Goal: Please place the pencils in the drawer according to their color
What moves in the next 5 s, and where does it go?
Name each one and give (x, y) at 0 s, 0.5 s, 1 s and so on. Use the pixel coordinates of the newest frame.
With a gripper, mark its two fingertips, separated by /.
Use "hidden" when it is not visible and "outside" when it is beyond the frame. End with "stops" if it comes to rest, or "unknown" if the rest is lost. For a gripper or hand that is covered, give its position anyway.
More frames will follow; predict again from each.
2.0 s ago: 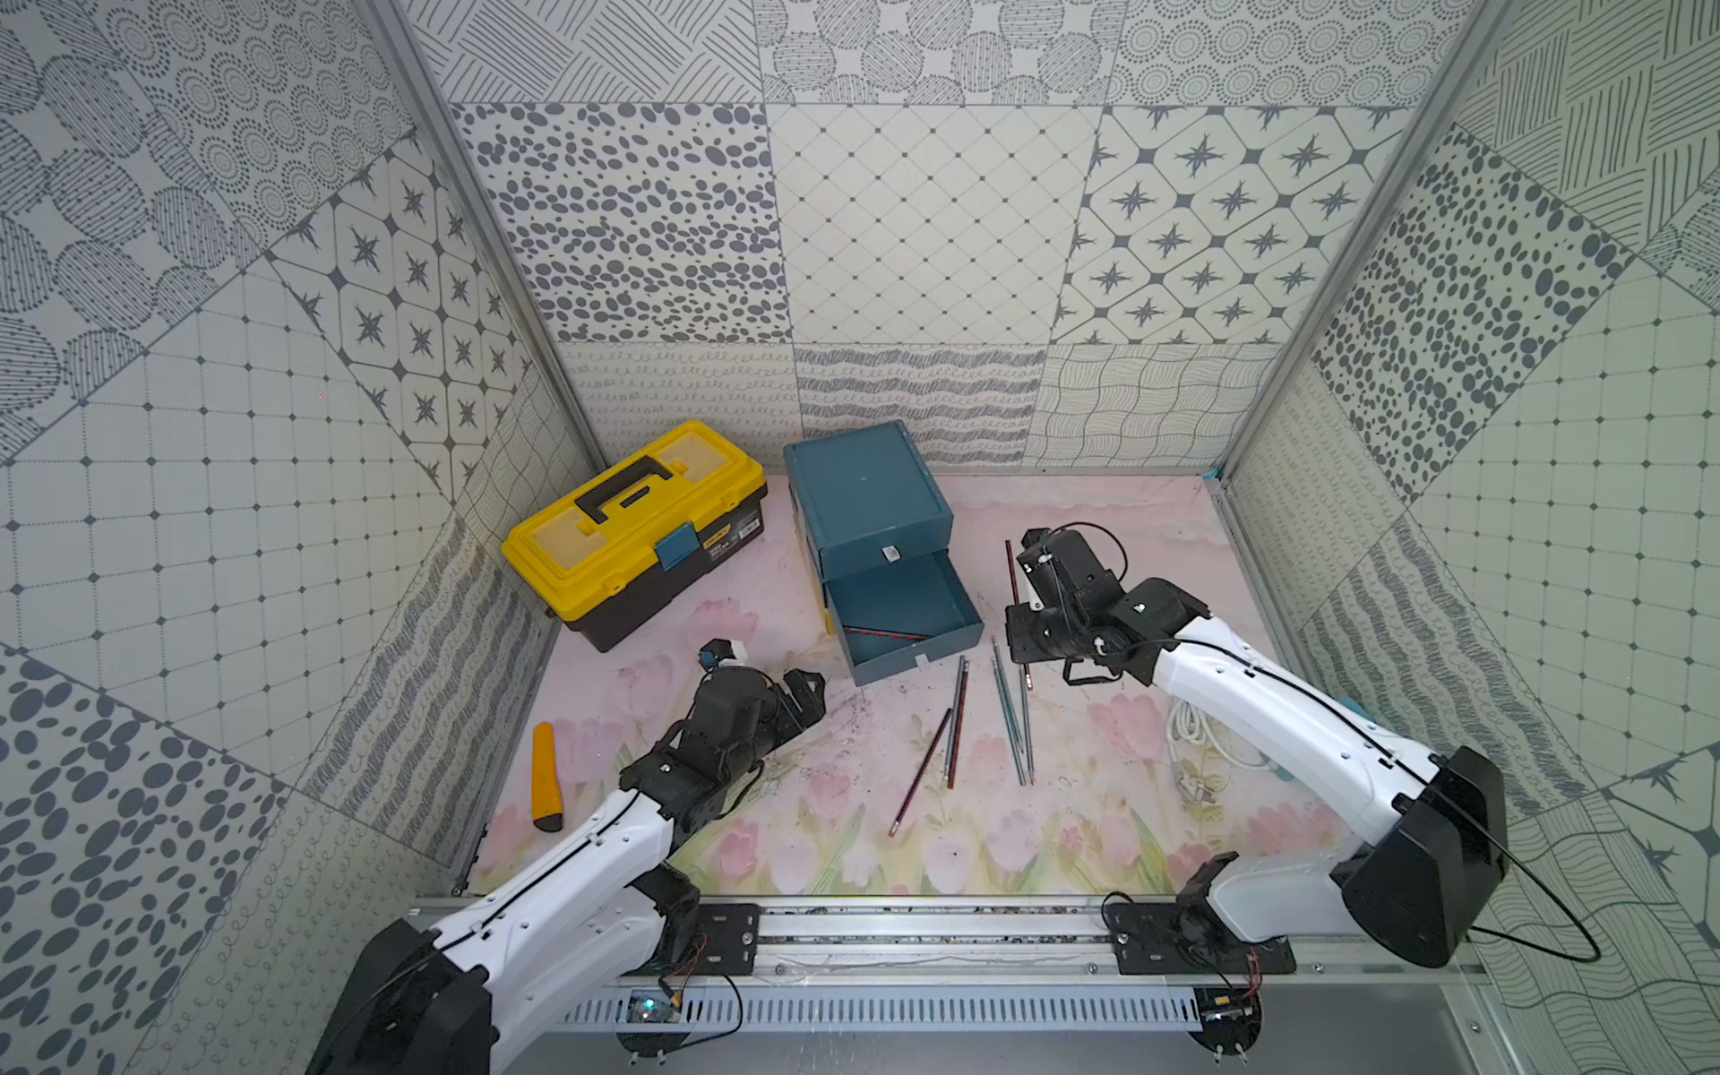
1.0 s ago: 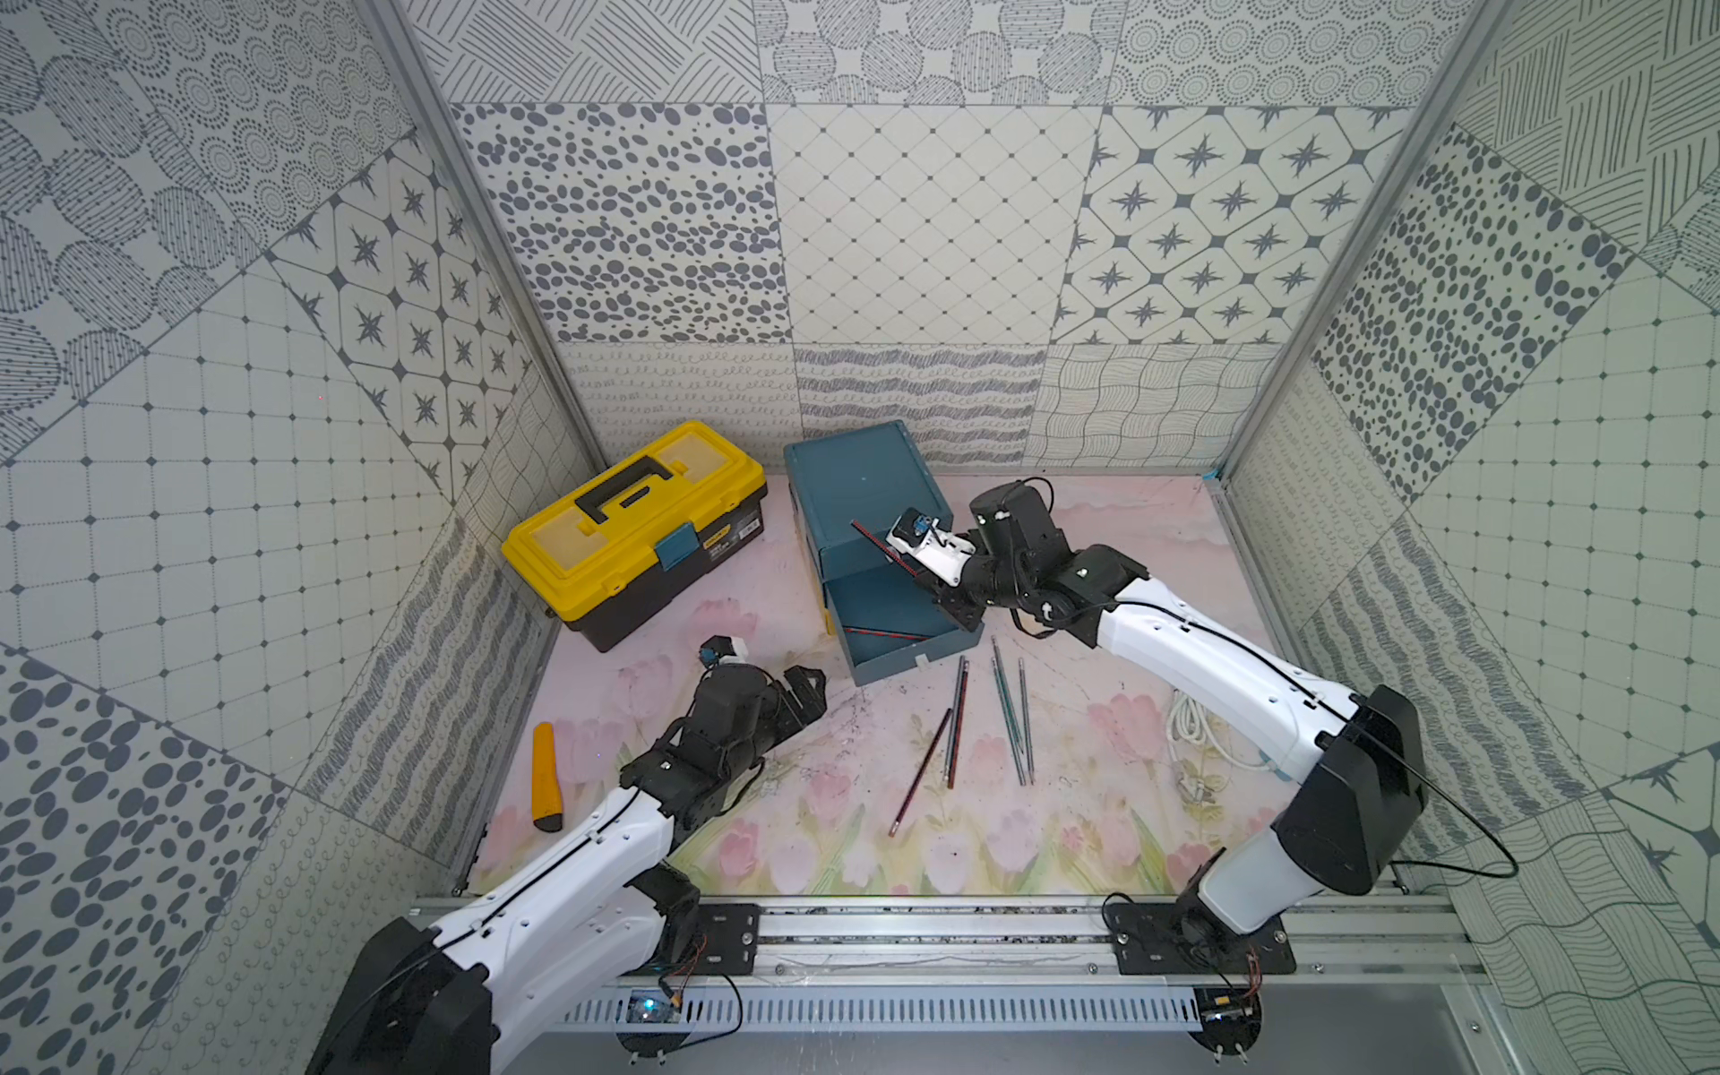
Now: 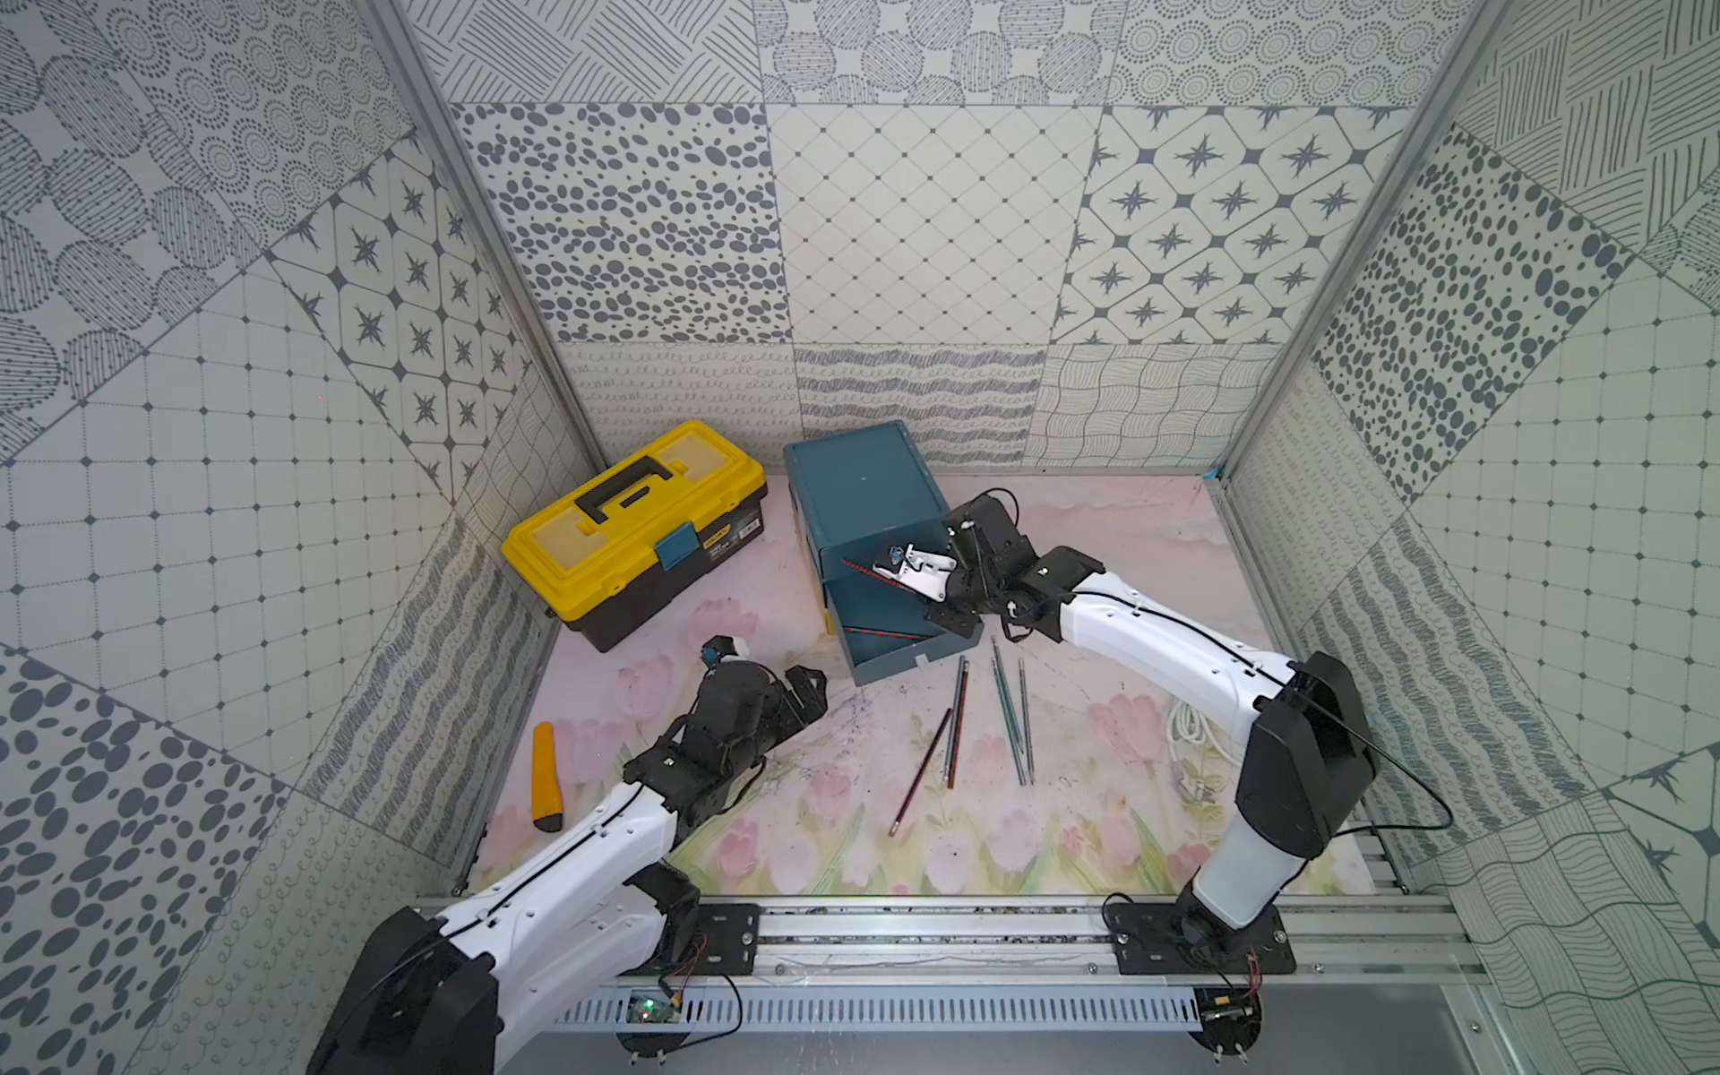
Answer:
red pencil: (903, 583) (895, 614) stops
red pencil: (959, 723) (959, 723) (959, 723) (959, 723) (959, 723) (959, 723) (963, 724) (979, 729) (995, 735) stops
green pencil: (954, 718) (954, 718) (954, 718) (954, 718) (954, 718) (954, 718) (957, 719) (971, 724) (986, 729) stops
robot's left gripper: (772, 697)/(821, 670) (774, 693)/(823, 666) (782, 681)/(830, 659) (830, 697)/(873, 695) (890, 743)/(925, 755) (916, 761)/(941, 776) (917, 766)/(934, 779) (915, 768)/(926, 777) (921, 769)/(925, 772) (920, 766)/(924, 769) (918, 752)/(921, 756)
robot's right gripper: (915, 600)/(919, 588) (915, 601)/(921, 585) (939, 584)/(959, 562) (1030, 575)/(1100, 561) (1093, 578)/(1161, 598) (1108, 589)/(1179, 614) (1112, 590)/(1182, 616) (1113, 592)/(1183, 618) (1112, 596)/(1182, 622) (1106, 611)/(1175, 637) (1106, 611)/(1175, 637)

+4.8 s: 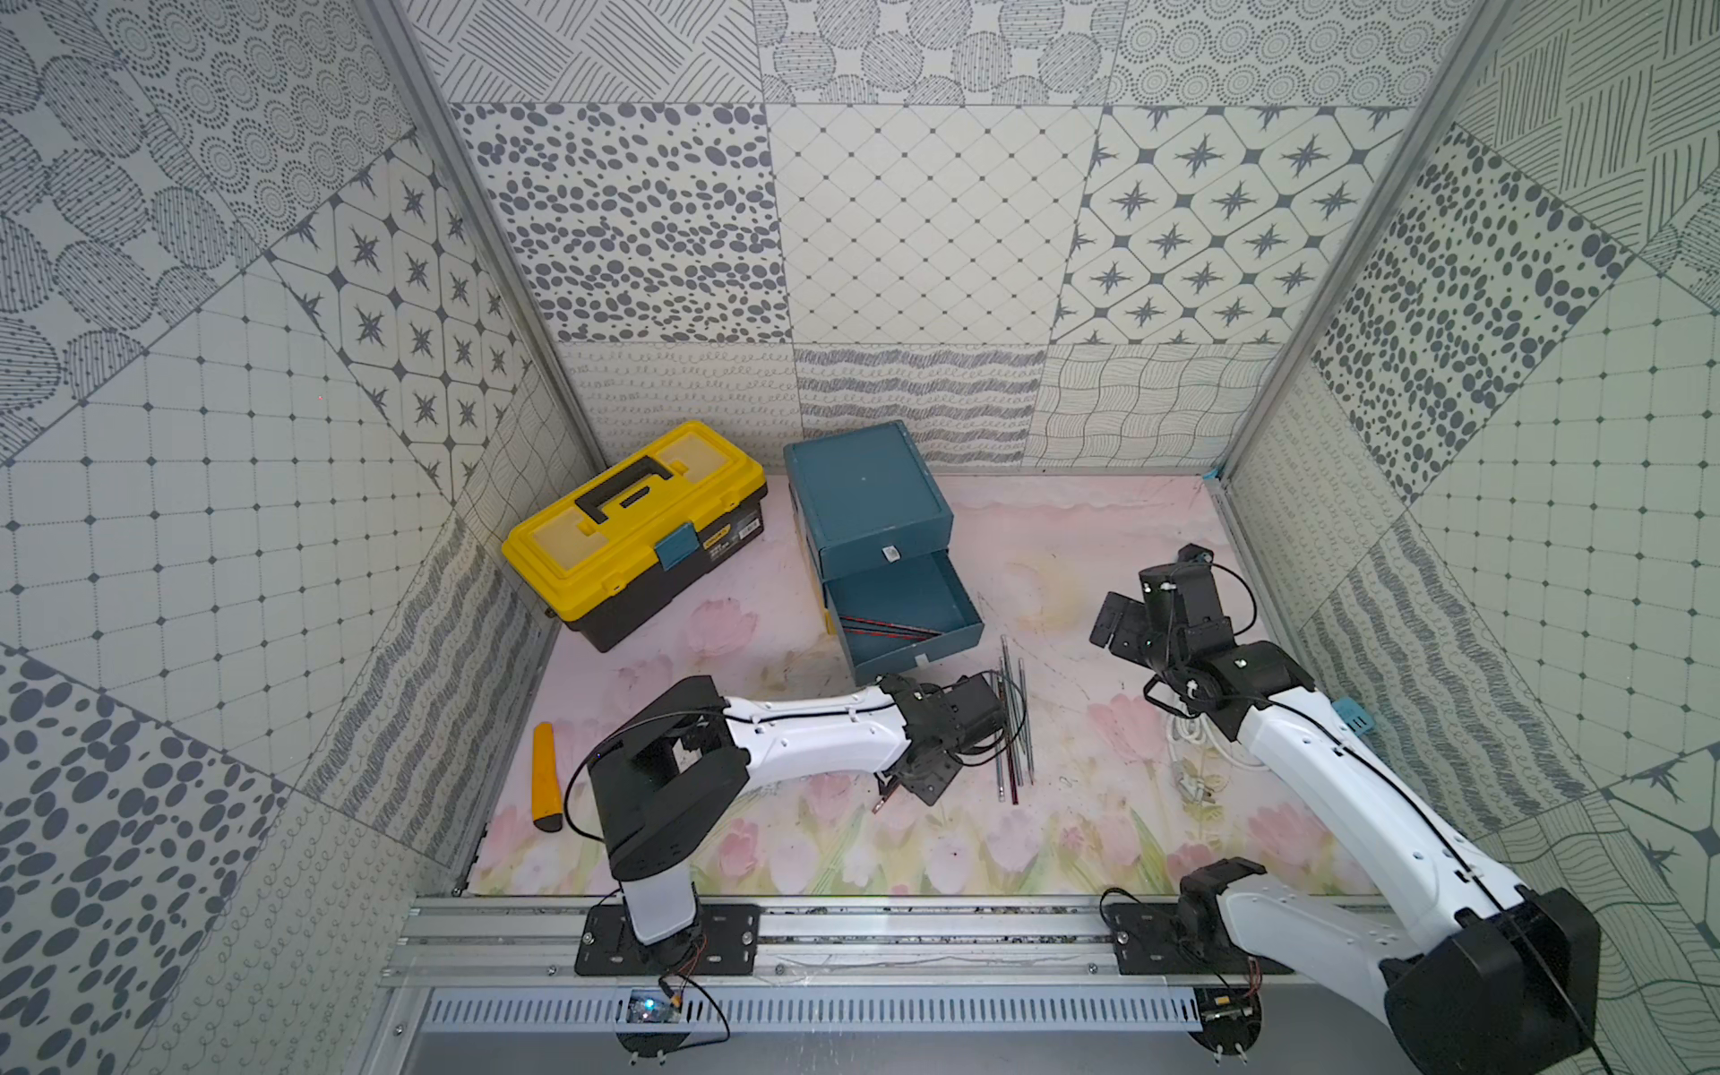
red pencil: (922, 761) (932, 733) (941, 643) (932, 581) (927, 580) (922, 599) (914, 615) (898, 621) stops
robot's left gripper: (917, 757)/(920, 760) (932, 742)/(935, 745) (934, 656)/(937, 660) (918, 584)/(920, 589) (912, 580)/(914, 584) (906, 594)/(907, 598) (899, 590)/(902, 607) (894, 574)/(902, 605) (864, 527)/(906, 577) (783, 565)/(853, 579) (739, 604)/(808, 594)
robot's right gripper: (1106, 611)/(1175, 637) (1106, 611)/(1175, 637) (1109, 610)/(1178, 637) (1106, 610)/(1174, 637) (1105, 608)/(1172, 636) (1105, 608)/(1172, 636) (1100, 610)/(1165, 638) (1085, 632)/(1140, 655) (1047, 675)/(1080, 685) (1014, 717)/(1031, 720) (995, 723)/(1005, 724)

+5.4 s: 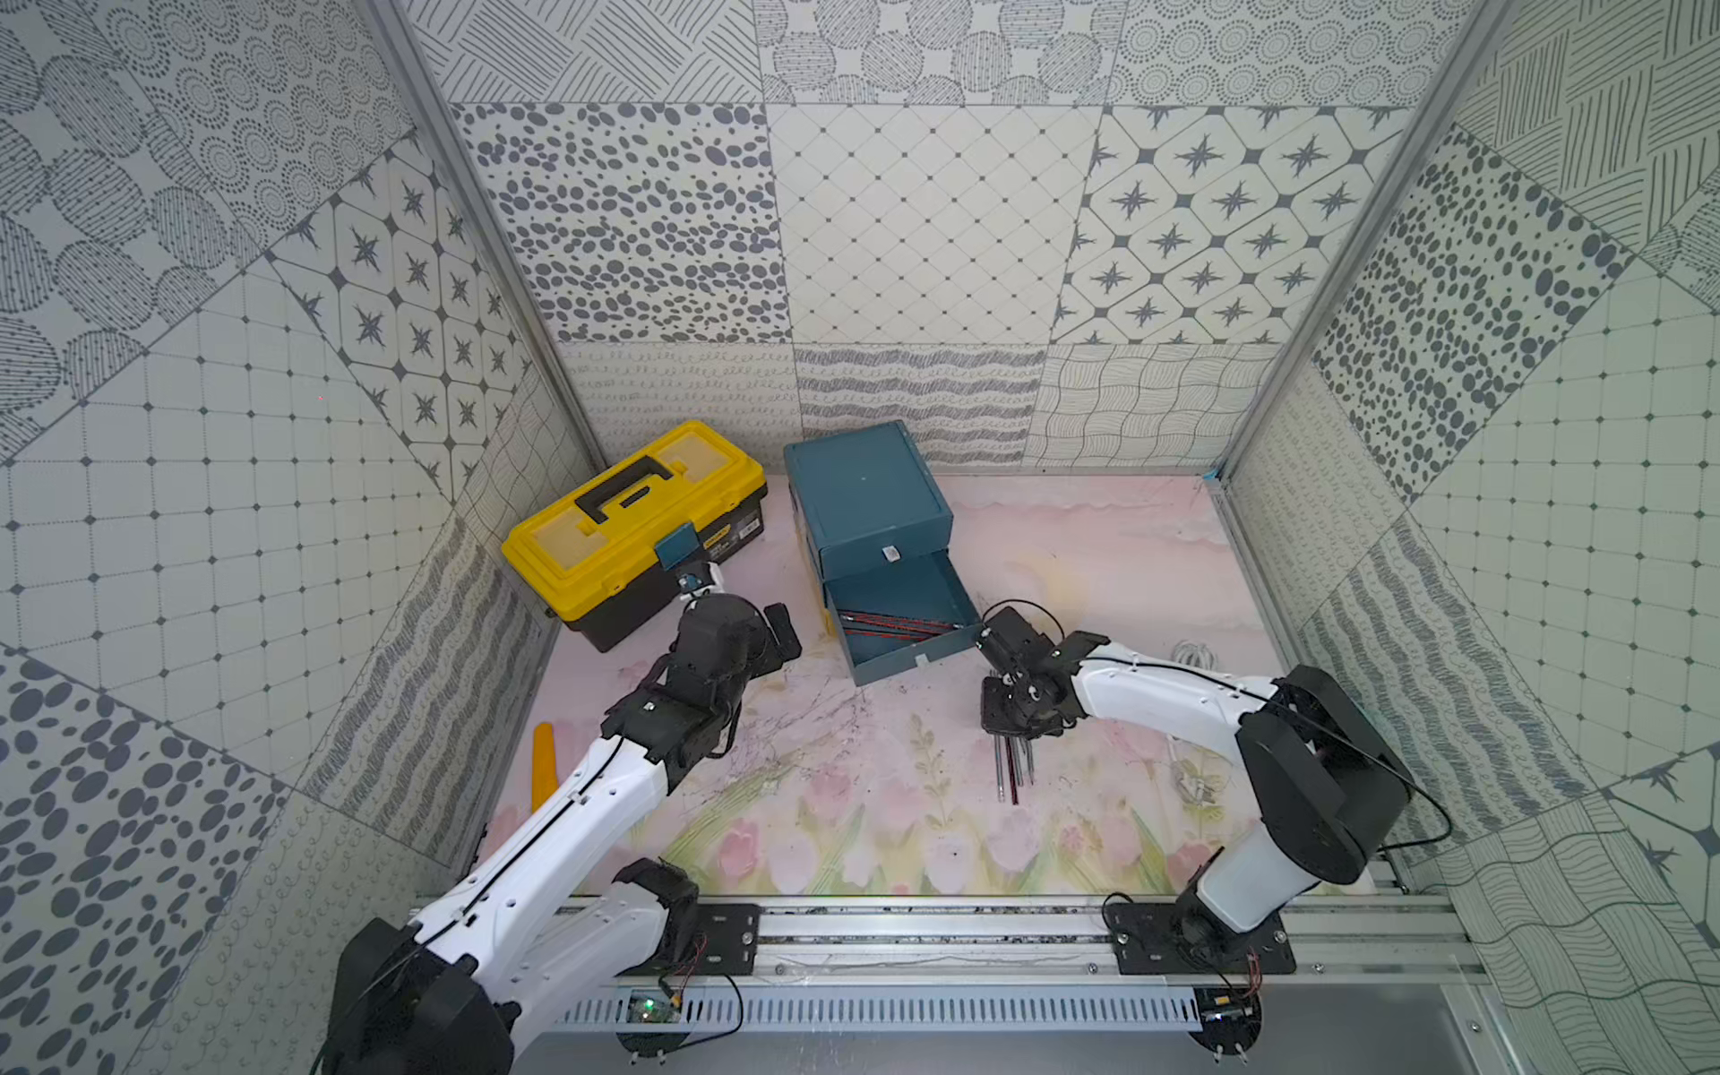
red pencil: (1008, 739) (1008, 739) (1008, 739) (1008, 739) (1010, 737) (1024, 715) (995, 634) (941, 548) (914, 559) (902, 580) (898, 607)
robot's right gripper: (996, 722)/(1005, 723) (1000, 723)/(1009, 723) (1002, 727)/(1011, 728) (1003, 728)/(1010, 728) (1004, 727)/(1010, 728) (1015, 704)/(1021, 705) (1013, 609)/(1019, 608) (935, 557)/(940, 553) (900, 572)/(903, 566) (895, 589)/(897, 583) (893, 600)/(903, 576)

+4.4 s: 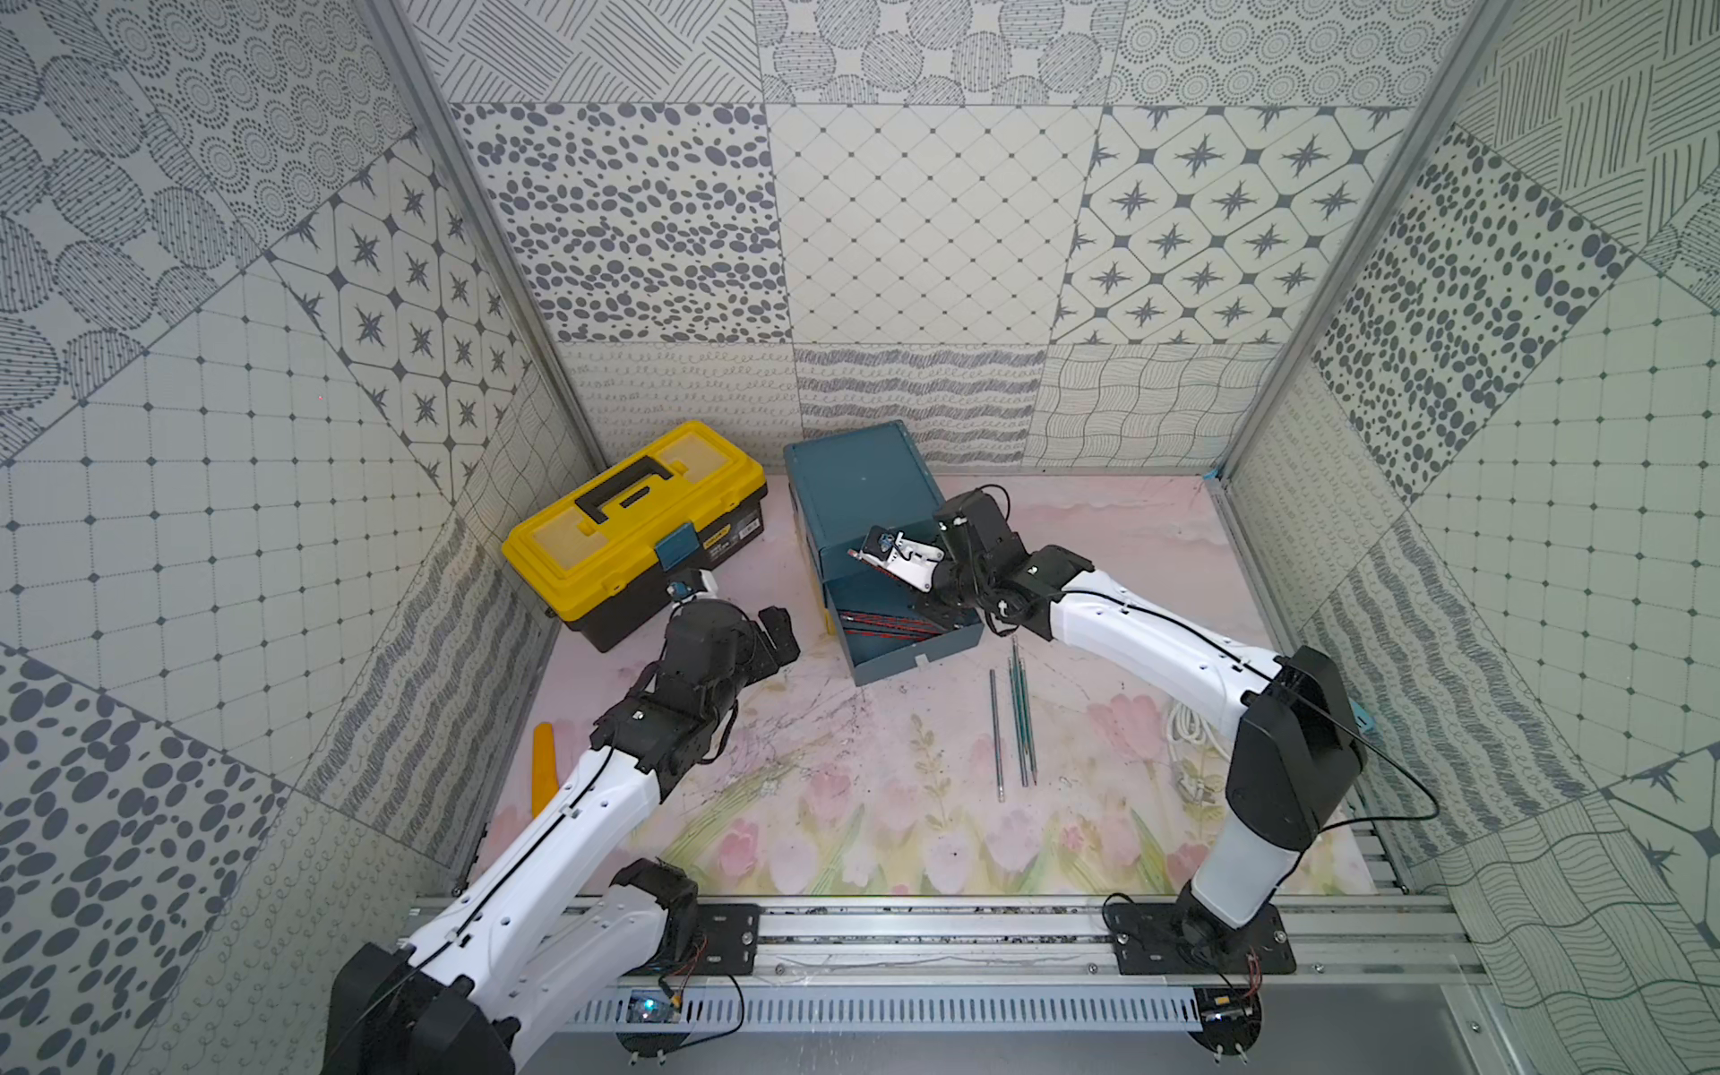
red pencil: (892, 626) (892, 626) (892, 626) (892, 626) (892, 626) (888, 622) (878, 604) (871, 583) hidden hidden hidden
red pencil: (898, 621) (898, 621) (898, 621) (898, 621) (898, 621) (893, 617) (882, 599) (873, 579) hidden hidden hidden
red pencil: (903, 575) (899, 602) (895, 623) (895, 623) (895, 623) (891, 619) (881, 602) (873, 581) hidden hidden hidden
teal drawer: (900, 615) (900, 615) (900, 615) (900, 615) (900, 615) (896, 610) (885, 590) (876, 565) (872, 551) stops
robot's left gripper: (725, 633)/(784, 609) (724, 633)/(783, 609) (729, 631)/(789, 610) (737, 648)/(795, 626) (741, 661)/(798, 637) (743, 662)/(799, 638) (746, 664)/(802, 640) (753, 668)/(808, 646) (768, 667)/(821, 646) stops
robot's right gripper: (897, 586)/(899, 580) (892, 600)/(901, 577) (901, 594)/(930, 557) (964, 608)/(1032, 593) (959, 678)/(1025, 687) (930, 656)/(989, 675) (907, 634)/(962, 656) (900, 605)/(942, 631) (894, 589)/(930, 619) stops

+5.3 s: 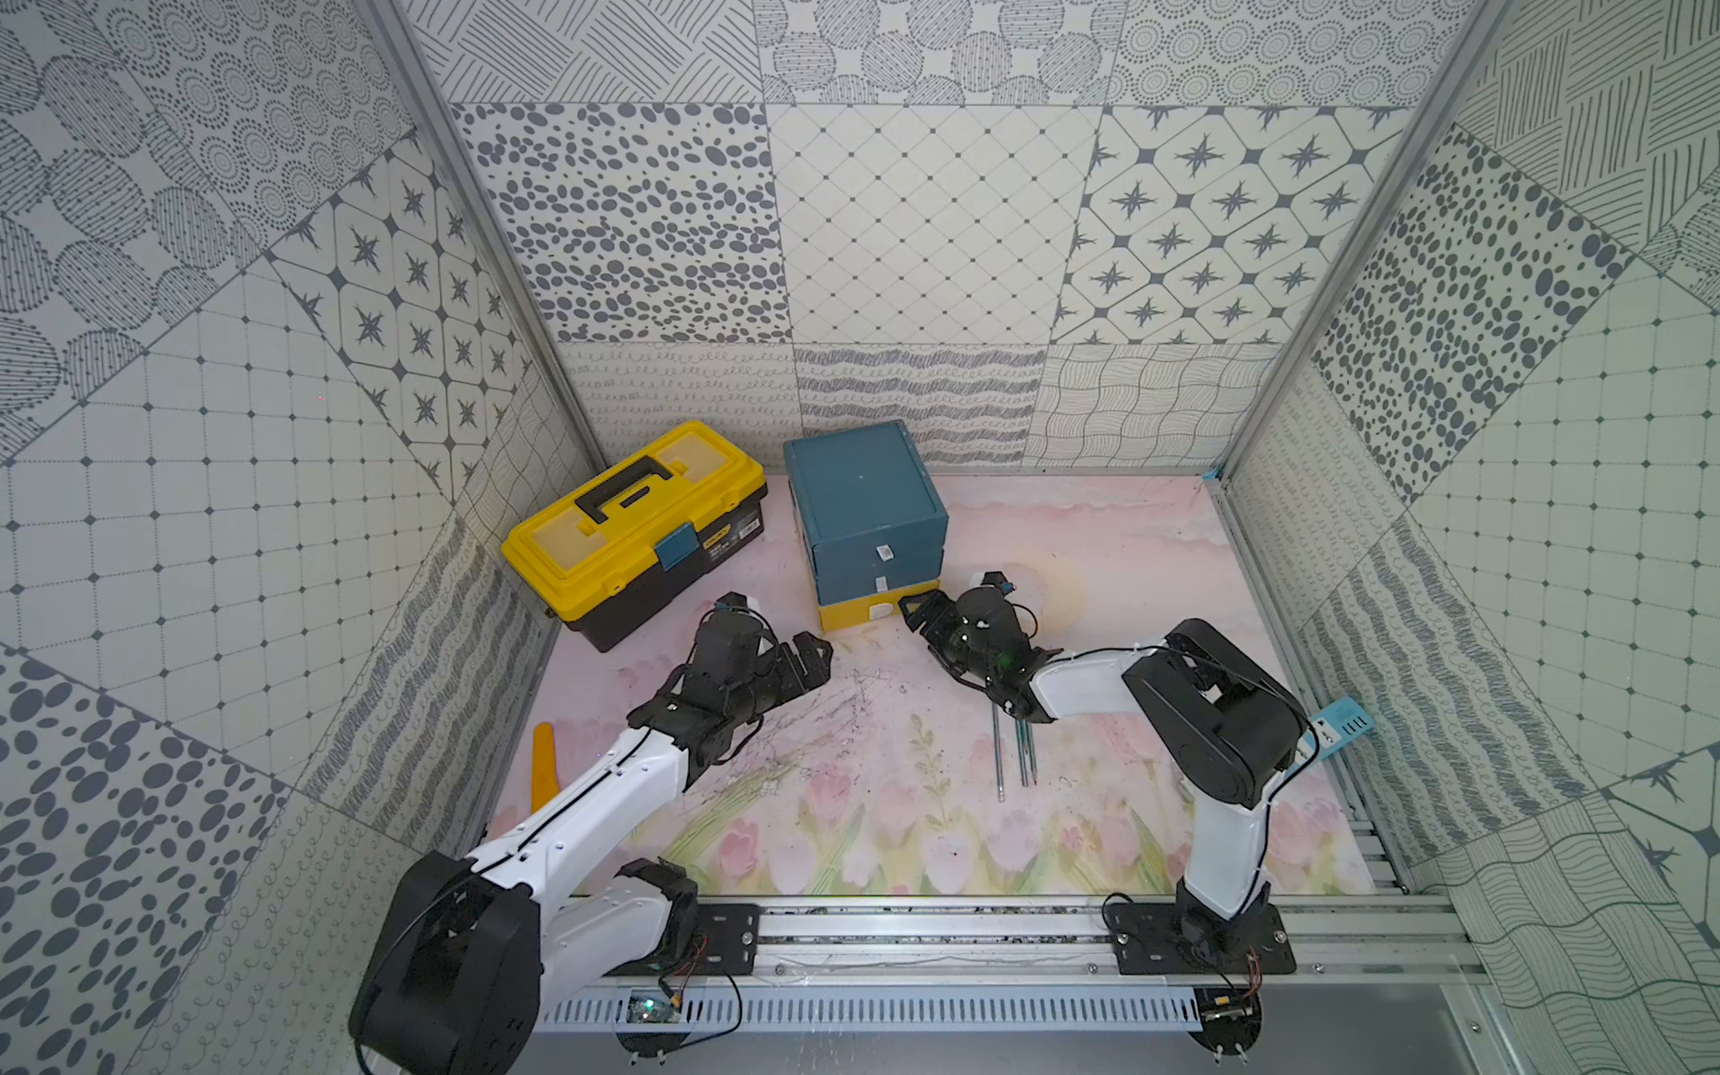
yellow drawer: (871, 572) (871, 572) (871, 572) (871, 572) (871, 572) (871, 572) (871, 572) (871, 574) (872, 581) (877, 598) (882, 617)
robot's right gripper: (900, 602)/(925, 632) (885, 608)/(903, 633) (878, 602)/(893, 625) (873, 600)/(886, 621) (872, 602)/(883, 621) (872, 601)/(881, 617) (874, 600)/(882, 613) (875, 601)/(882, 613) (880, 608)/(886, 619) (885, 628)/(891, 640) (888, 654)/(895, 666)

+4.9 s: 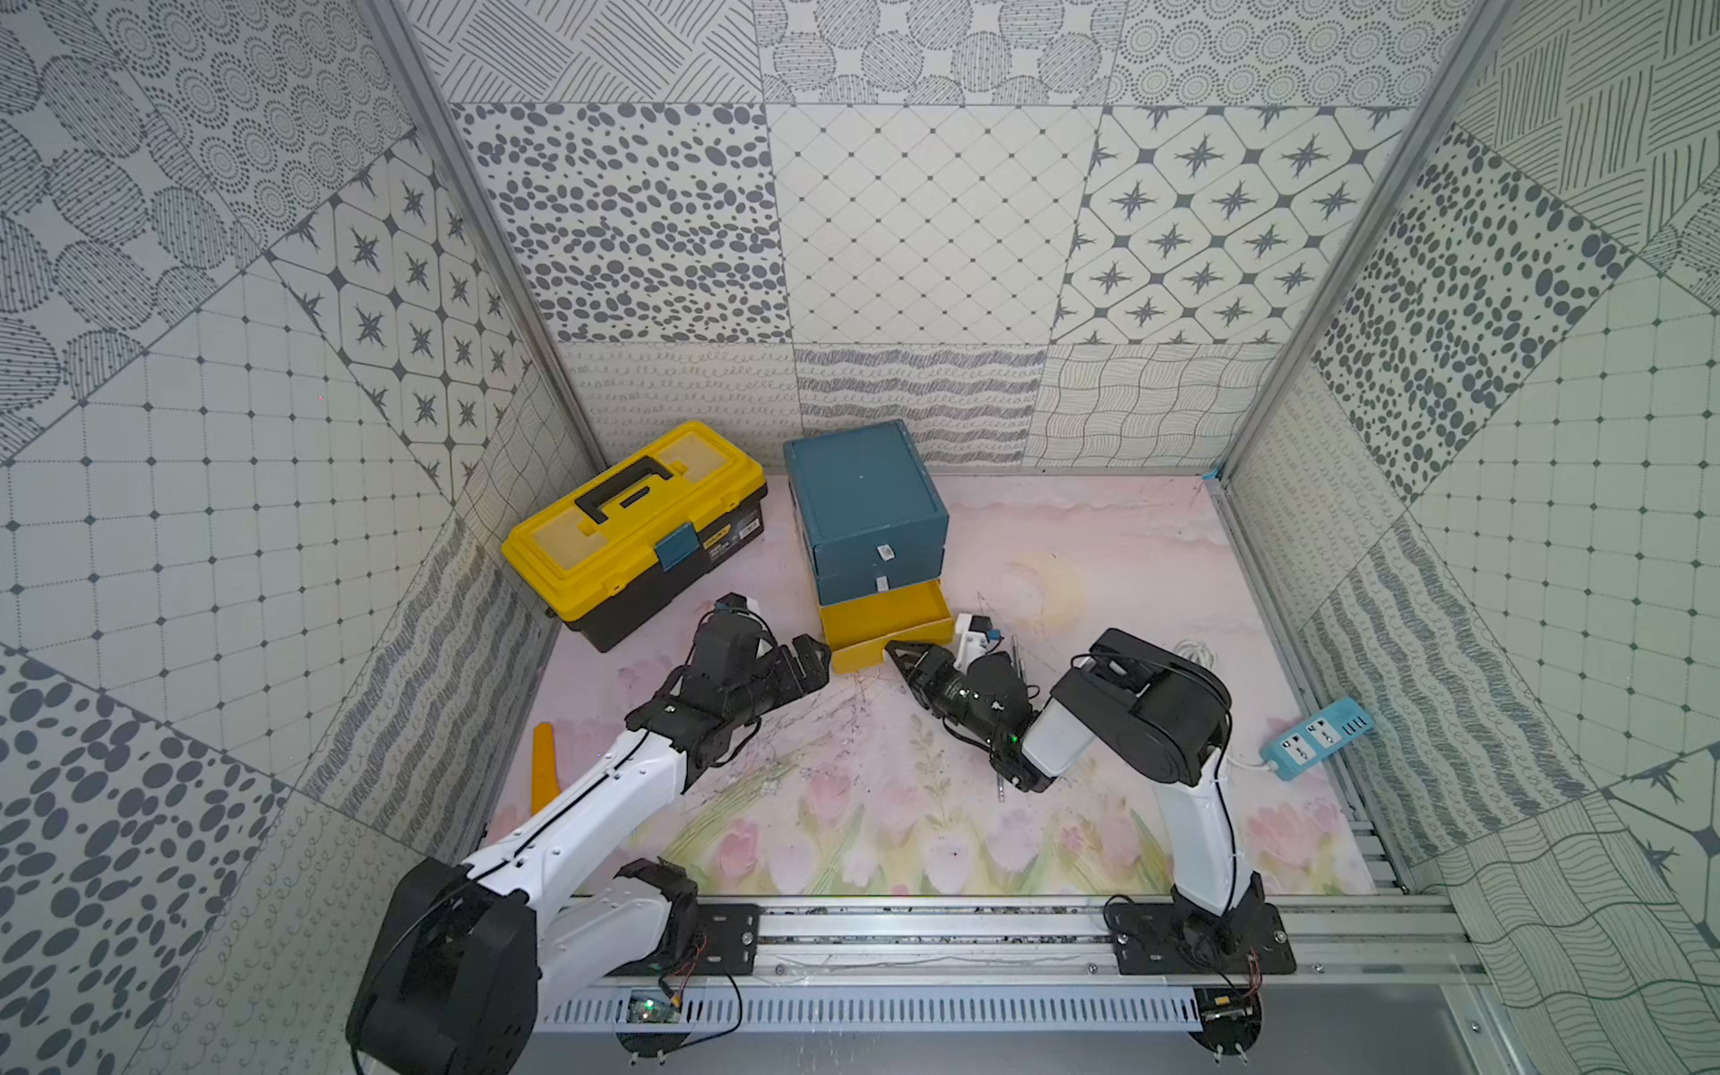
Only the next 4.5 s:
yellow drawer: (881, 613) (884, 632) (884, 642) stops
robot's right gripper: (887, 647)/(894, 659) (890, 669)/(897, 681) (885, 692)/(894, 707) (893, 696)/(906, 716) (954, 672)/(980, 688) (1023, 676)/(1051, 684) (1019, 696)/(1036, 697) stops

